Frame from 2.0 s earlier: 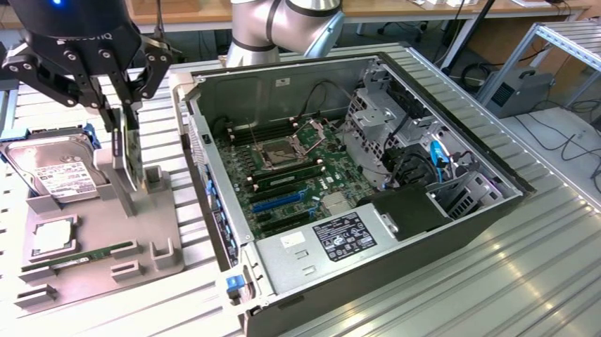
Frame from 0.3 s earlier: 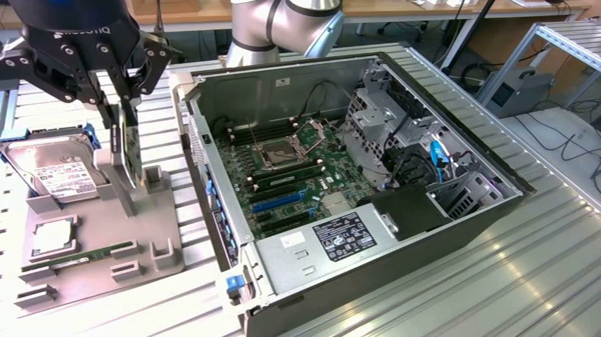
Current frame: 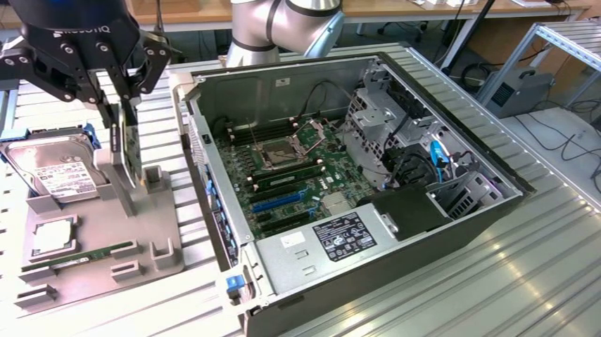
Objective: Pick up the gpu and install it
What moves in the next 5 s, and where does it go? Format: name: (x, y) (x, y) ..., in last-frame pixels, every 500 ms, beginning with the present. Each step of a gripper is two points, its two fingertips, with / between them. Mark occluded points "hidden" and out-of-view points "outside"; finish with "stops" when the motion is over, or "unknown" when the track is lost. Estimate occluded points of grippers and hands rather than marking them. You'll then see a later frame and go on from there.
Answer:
graphics card: (126, 144) (125, 143) (125, 142) (124, 140) (123, 140) (123, 139) (124, 139) (128, 139) (132, 138) (137, 137) (141, 136)
gripper: (201, 105)/(187, 106) (201, 104)/(187, 104) (201, 102)/(187, 103) (201, 101)/(187, 102) (201, 100)/(186, 101) (201, 99)/(186, 99) (201, 99)/(187, 99) (204, 99)/(190, 99) (208, 99)/(193, 99) (212, 98)/(198, 99) (215, 98)/(201, 99)

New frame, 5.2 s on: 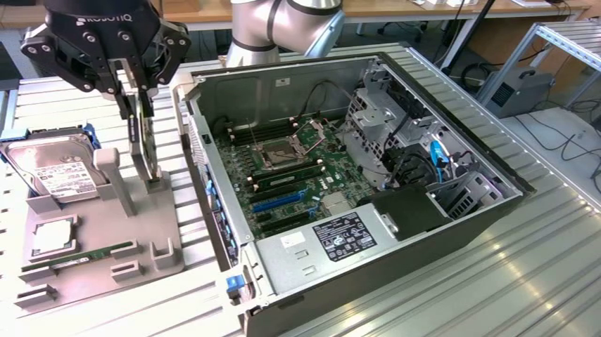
graphics card: (143, 136) (147, 135) (151, 134) (155, 133) (160, 132) (164, 131) (168, 130) (172, 130) (176, 129) (180, 128) (185, 127)
gripper: (216, 98)/(202, 99) (220, 98)/(206, 98) (223, 98)/(209, 98) (226, 97)/(213, 98) (229, 97)/(215, 98) (232, 97)/(218, 97) (235, 97)/(222, 97) (239, 96)/(225, 97) (242, 96)/(228, 97) (245, 96)/(231, 96) (249, 96)/(235, 96)

